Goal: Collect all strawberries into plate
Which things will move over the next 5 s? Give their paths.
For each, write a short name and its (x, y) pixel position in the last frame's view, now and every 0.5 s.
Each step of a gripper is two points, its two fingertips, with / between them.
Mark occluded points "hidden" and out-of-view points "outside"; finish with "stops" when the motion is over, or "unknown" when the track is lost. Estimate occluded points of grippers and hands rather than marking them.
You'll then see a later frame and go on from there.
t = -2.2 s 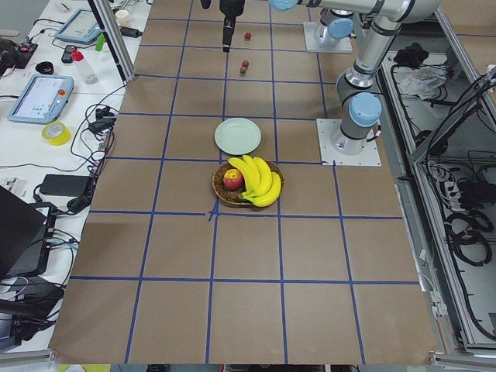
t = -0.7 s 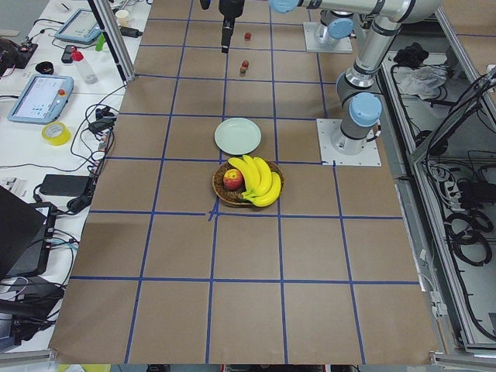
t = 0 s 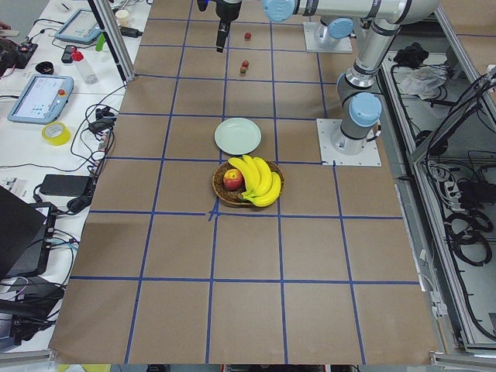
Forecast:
robot's left gripper: (220, 53)/(224, 36) (220, 52)/(224, 35) (226, 52)/(229, 35) (226, 53)/(230, 36) (227, 58)/(230, 42) (228, 58)/(231, 42) (228, 57)/(232, 41) (231, 48)/(234, 32) (236, 49)/(239, 33) (232, 53)/(235, 38) (229, 52)/(232, 36)
robot's right gripper: outside outside outside outside outside outside outside outside outside outside (231, 11)/(233, 1)

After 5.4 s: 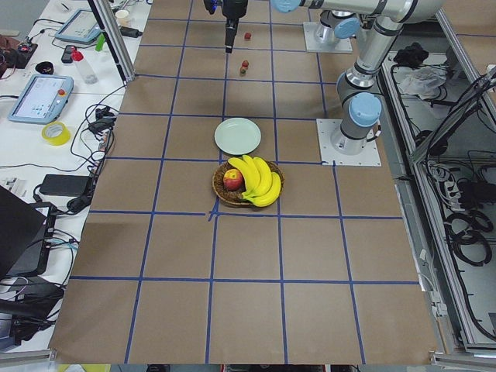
dark red-green strawberry: (243, 71) (243, 71) (242, 71) (242, 71) (242, 72) (243, 84) (244, 91) stops
robot's right gripper: (232, 44)/(235, 34) (238, 67)/(242, 55) (242, 77)/(245, 66) (242, 78)/(245, 70) (241, 76)/(242, 71) (240, 87)/(242, 84) (245, 95)/(246, 92) (242, 82)/(243, 72) (243, 64)/(244, 54) (244, 67)/(246, 59) (243, 66)/(243, 63)

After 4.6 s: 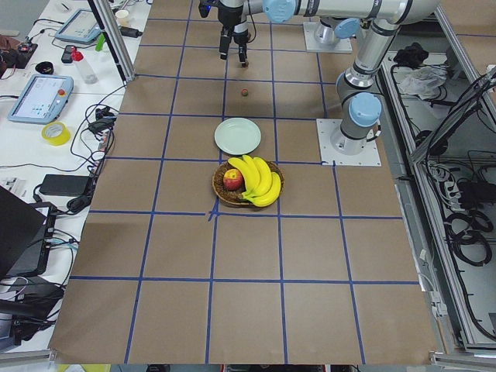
red strawberry: (245, 64) (244, 70) (243, 76) (243, 80) (243, 83) stops
red strawberry: (247, 36) (247, 36) (247, 36) (247, 36) (247, 36) (247, 36) (247, 36) (247, 36) (245, 35) (240, 46) (236, 63)
robot's right gripper: (244, 68)/(245, 60) (242, 67)/(243, 64) (242, 80)/(244, 78) (244, 87)/(246, 83) (236, 67)/(239, 58) (236, 36)/(236, 27) (244, 32)/(243, 25) (248, 40)/(247, 32) (247, 39)/(247, 36) (239, 45)/(239, 42) (234, 70)/(235, 67)

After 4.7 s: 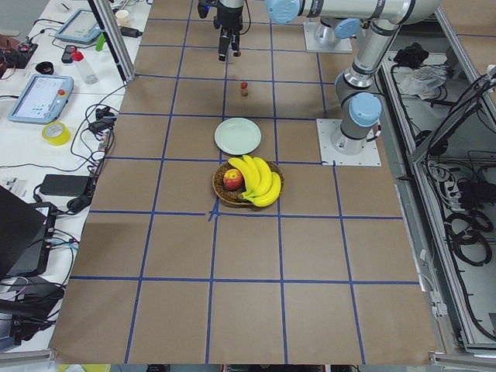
red strawberry: (236, 54) (236, 72) (236, 88) stops
robot's left gripper: (222, 61)/(225, 45) (222, 61)/(225, 45) (222, 61)/(225, 45) (222, 62)/(225, 45) (219, 64)/(222, 48) (216, 70)/(218, 55) (220, 82)/(221, 68) (231, 94)/(229, 82) (234, 98)/(232, 88) (236, 99)/(235, 91) (239, 97)/(238, 91)
robot's right gripper: (237, 57)/(237, 54) (234, 81)/(235, 78) (236, 88)/(238, 84) (235, 75)/(237, 65) (231, 23)/(232, 12) outside outside stops

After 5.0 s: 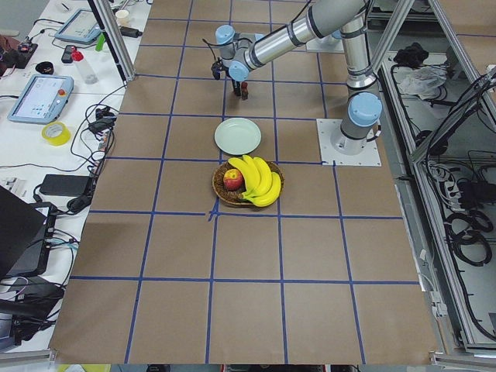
red strawberry: (236, 92) (235, 90) (233, 102) (230, 116) (231, 127) (237, 133) (243, 139) (246, 138) stops
robot's left gripper: (239, 97)/(238, 91) (237, 94)/(236, 90) (228, 100)/(228, 95) (225, 116)/(226, 111) (234, 133)/(235, 128) (235, 138)/(237, 127) (233, 126)/(235, 112) (239, 100)/(243, 88) (239, 95)/(247, 85) (242, 98)/(250, 89) (244, 97)/(250, 91)

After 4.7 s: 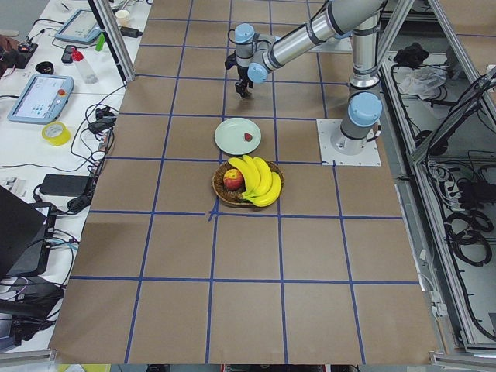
dark red-green strawberry: (244, 92) (242, 89) (240, 91) (240, 108) (240, 124) (241, 131) stops
robot's left gripper: (243, 98)/(251, 88) (244, 96)/(248, 92) (237, 92)/(240, 88) (232, 110)/(235, 105) (241, 129)/(243, 124) (236, 130)/(240, 116) (235, 104)/(236, 90) (245, 91)/(239, 79) (247, 89)/(237, 79) (248, 91)/(239, 82) (246, 89)/(243, 86)

